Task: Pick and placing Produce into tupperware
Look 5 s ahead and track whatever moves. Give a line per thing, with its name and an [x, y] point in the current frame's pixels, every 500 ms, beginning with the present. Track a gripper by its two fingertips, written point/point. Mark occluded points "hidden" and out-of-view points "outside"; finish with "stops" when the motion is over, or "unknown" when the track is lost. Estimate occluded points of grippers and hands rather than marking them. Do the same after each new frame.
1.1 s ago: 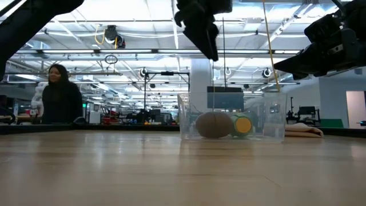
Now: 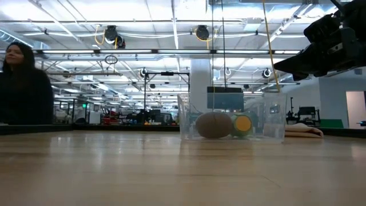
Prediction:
robot's left gripper: outside outside outside outside [86, 15]/[86, 15] [84, 25]/[84, 25] [83, 47]/[83, 47] [82, 52]/[82, 52] [82, 52]/[82, 52] [82, 52]/[82, 52] [85, 55]/[84, 54]
robot's right gripper: [276, 69]/[276, 69] [276, 68]/[276, 68] [275, 64]/[275, 64] [276, 57]/[276, 57] [276, 56]/[276, 56] [277, 50]/[277, 50] stops

